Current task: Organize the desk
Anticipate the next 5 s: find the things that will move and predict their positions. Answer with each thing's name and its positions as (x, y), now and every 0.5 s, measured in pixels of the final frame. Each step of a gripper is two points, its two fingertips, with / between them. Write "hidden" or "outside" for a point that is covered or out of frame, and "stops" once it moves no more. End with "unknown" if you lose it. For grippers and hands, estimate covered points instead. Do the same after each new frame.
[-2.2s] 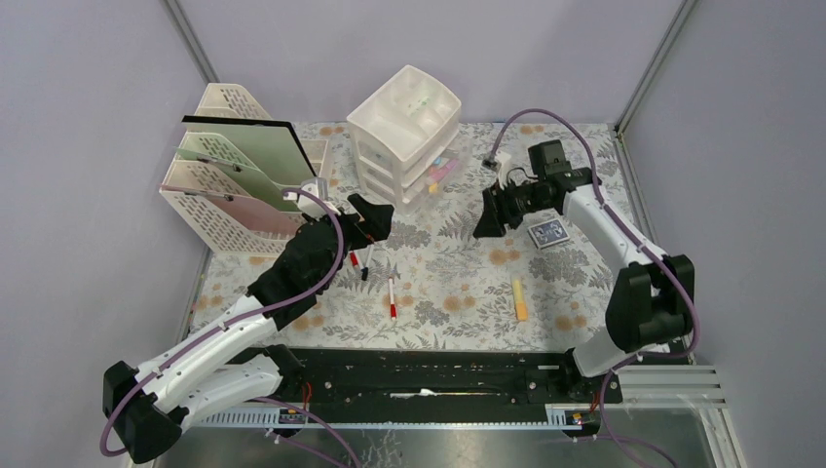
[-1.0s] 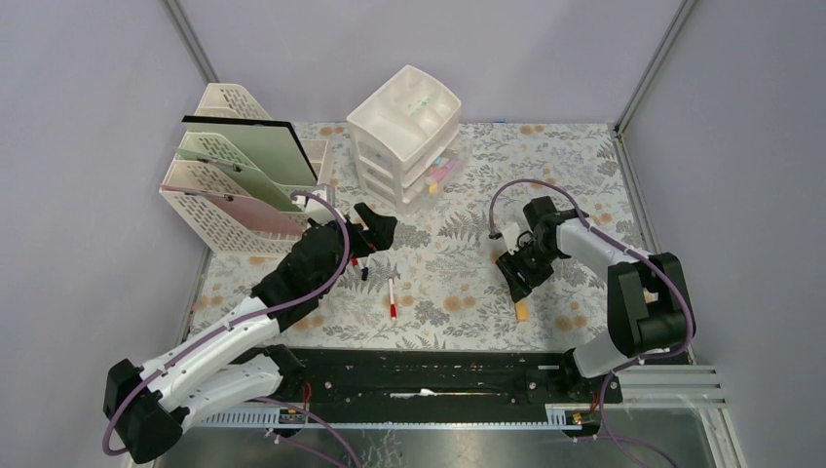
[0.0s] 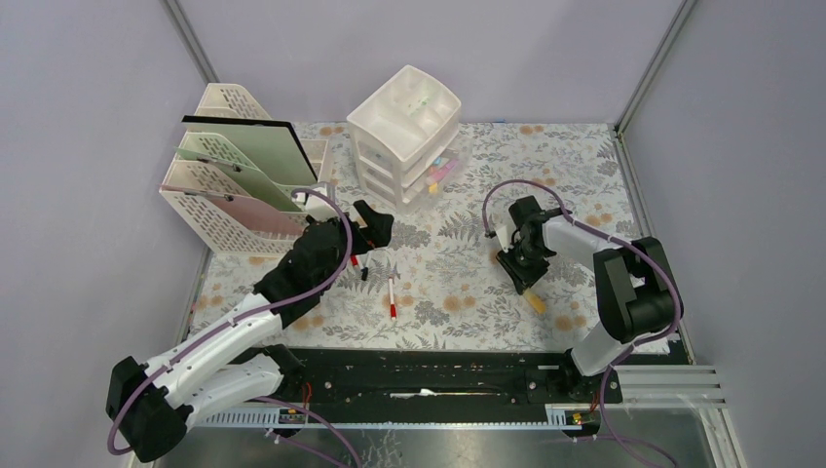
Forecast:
orange highlighter: (529, 297) (514, 248) (485, 178) (463, 147) (455, 155) (452, 155) stops
robot's left gripper: (357, 223)/(390, 215) (353, 219)/(387, 212) (352, 215)/(386, 207) (348, 214)/(382, 205) (356, 209)/(391, 200) (357, 208)/(391, 199) (357, 208)/(391, 199) (357, 207)/(391, 198) (359, 208)/(393, 198) (361, 209)/(395, 199) (367, 211)/(400, 203)
robot's right gripper: (520, 292)/(527, 287) (506, 246)/(512, 240) (469, 155)/(476, 152) (462, 136)/(467, 140) (458, 144)/(462, 149) (454, 141)/(460, 150) (449, 140)/(457, 149) (457, 138)/(460, 139) (458, 144)/(461, 145) (446, 150)/(449, 151) (454, 143)/(458, 142)

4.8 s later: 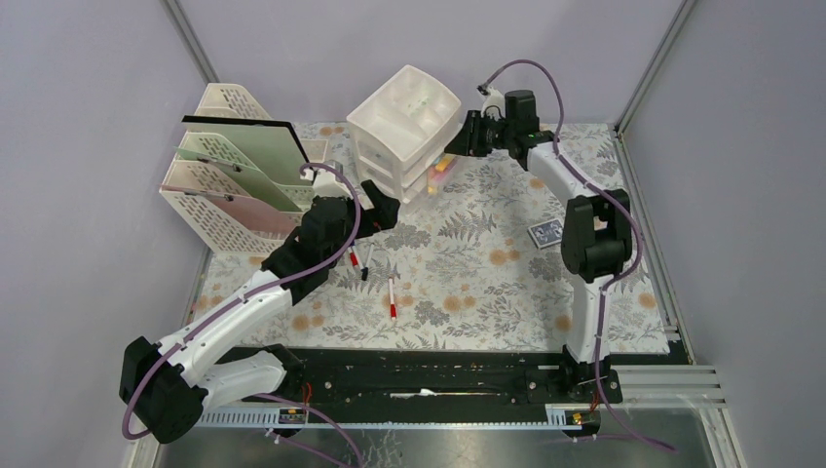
clear plastic drawer: (429, 173) (429, 173) (429, 173) (429, 173) hidden hidden hidden hidden (407, 172) stops
robot's left gripper: (364, 209)/(397, 201) (375, 210)/(408, 203) (374, 208)/(406, 200) (392, 201)/(426, 198) (444, 185)/(475, 194) (451, 191)/(461, 197) (419, 172)/(448, 190) (432, 164)/(464, 180) (362, 108)/(393, 93) (351, 139)/(377, 111) (362, 144)/(378, 128)
robot's right gripper: (446, 150)/(450, 150) (455, 150)/(456, 150) (438, 167)/(439, 167) (463, 147)/(467, 146) (513, 182)/(517, 181) (519, 185)/(524, 184) (519, 186)/(524, 185) (519, 186)/(524, 185) (516, 171)/(534, 165) (513, 157)/(528, 155) (508, 168)/(523, 168)

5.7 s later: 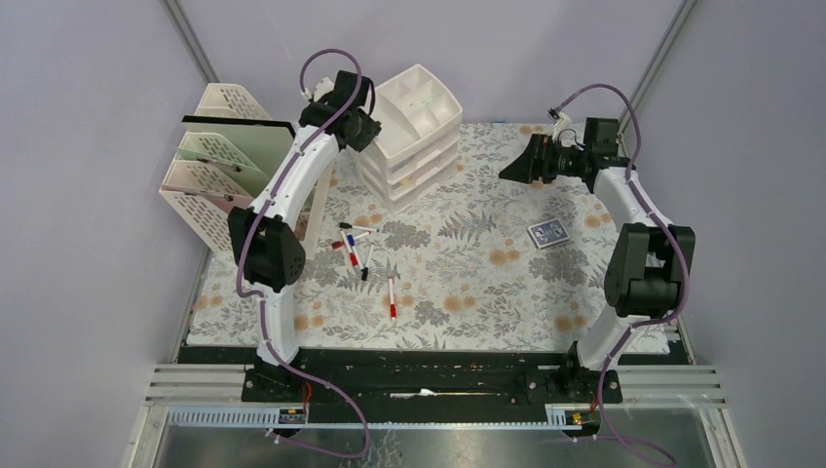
white drawer organizer: (407, 136) (405, 139) (403, 142) (403, 143) (403, 143) (403, 143) (403, 143) (403, 143) (402, 146) (406, 155) (409, 161)
clear plastic drawer: (413, 177) (411, 180) (409, 182) (408, 184) (408, 184) (408, 184) (408, 184) (408, 184) (408, 186) (418, 194) (426, 200)
robot's left gripper: (370, 141)/(375, 134) (377, 150)/(382, 142) (381, 152)/(385, 144) (376, 152)/(389, 128) (367, 122)/(393, 103) (401, 127)/(431, 120) (413, 144)/(433, 146) (422, 153)/(433, 156) (428, 153)/(428, 153) (426, 143)/(426, 143) (425, 147)/(426, 147)
robot's right gripper: (499, 175)/(513, 174) (473, 179)/(482, 181) (457, 185)/(466, 193) (458, 193)/(470, 198) (460, 197)/(474, 197) (460, 198)/(474, 198) (461, 198)/(474, 198) (461, 198)/(475, 198) (462, 198)/(475, 199) (465, 176)/(475, 183) (465, 176)/(472, 191)

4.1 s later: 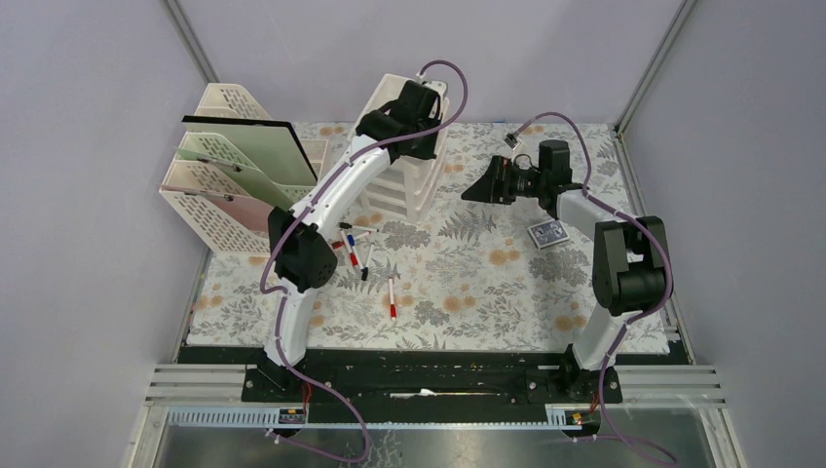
white drawer organizer: (401, 146) (407, 157) (408, 161) (408, 160) (407, 159) (409, 160) (414, 160) (421, 158) (429, 155) (435, 146) (438, 136)
clear plastic drawer: (408, 186) (420, 196) (426, 199) (426, 199) (426, 199) (428, 199) (436, 200) (443, 199) (444, 197) (442, 189) (440, 179)
robot's left gripper: (429, 151)/(430, 151) (426, 144)/(427, 144) (424, 146)/(425, 146) (424, 146)/(425, 146) (424, 146)/(425, 146) (421, 145)/(421, 145) (426, 146)/(427, 146) (433, 146)/(434, 146) (442, 149)/(443, 149) (447, 145)/(448, 145) (451, 156)/(452, 156)
robot's right gripper: (463, 195)/(475, 197) (465, 174)/(475, 184) (464, 179)/(470, 194) (458, 177)/(461, 190) (453, 176)/(454, 188) (455, 181)/(455, 187) (472, 183)/(472, 187) (492, 189)/(492, 193) (492, 195)/(493, 201) (476, 180)/(476, 190) (468, 186)/(470, 197)

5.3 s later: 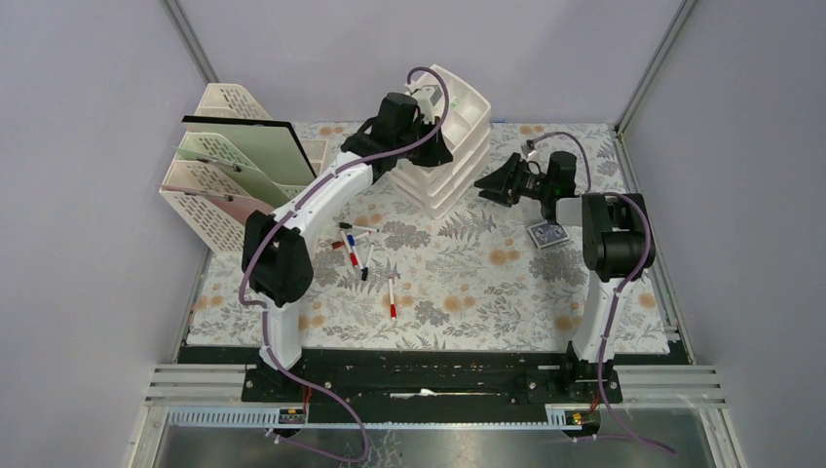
white drawer organizer: (436, 140) (418, 150) (418, 160) (415, 161) (412, 160) (420, 155) (425, 151) (426, 152) (429, 154) stops
clear plastic drawer: (438, 182) (429, 191) (435, 201) (435, 201) (435, 200) (445, 193) (453, 188) (452, 188) (439, 195) stops
robot's left gripper: (449, 157)/(449, 157) (437, 150)/(438, 150) (434, 151)/(435, 150) (431, 149)/(431, 148) (425, 146)/(426, 146) (433, 137)/(433, 137) (436, 131)/(436, 131) (439, 135)/(440, 135) (445, 148)/(446, 148) (458, 162)/(460, 163) (443, 157)/(467, 164)
robot's right gripper: (474, 183)/(479, 192) (473, 180)/(477, 188) (469, 178)/(473, 189) (463, 175)/(465, 188) (464, 166)/(464, 182) (486, 157)/(482, 172) (504, 149)/(498, 163) (497, 156)/(492, 169) (483, 171)/(481, 184) (480, 187)/(480, 201) (483, 191)/(489, 203)

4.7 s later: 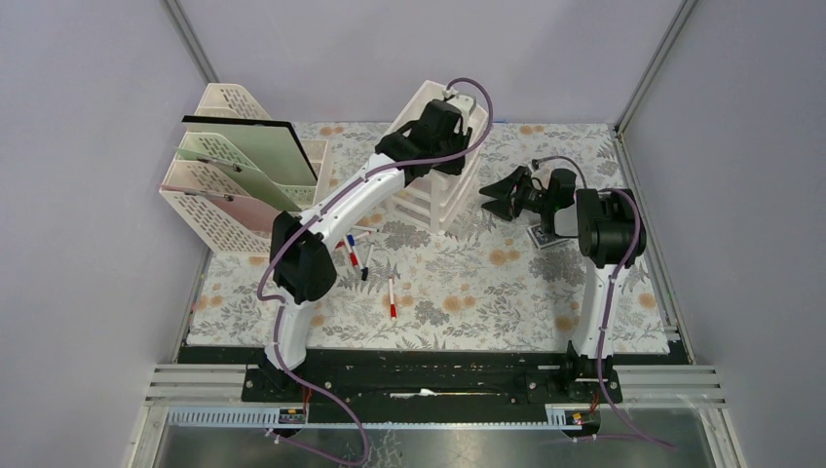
red-capped white marker: (392, 299) (392, 299) (392, 299) (392, 299) (392, 299) (392, 299) (396, 297) (399, 294) (399, 288) (426, 267) (456, 245)
robot's left gripper: (451, 160)/(462, 163) (434, 148)/(466, 157) (364, 139)/(400, 139) (354, 220)/(384, 215) (366, 272)/(392, 261) (382, 288)/(401, 284) (391, 288)/(401, 286) (399, 283)/(400, 283) (400, 270)/(401, 270) (427, 260)/(428, 261) (467, 228)/(467, 228)
robot's right gripper: (481, 190)/(483, 204) (487, 193)/(496, 201) (508, 197)/(526, 190) (512, 190)/(532, 179) (508, 220)/(528, 211) (507, 221)/(527, 212) (507, 221)/(526, 212) (512, 229)/(528, 216) (514, 238)/(529, 215) (485, 264)/(491, 238) (469, 250)/(475, 236)

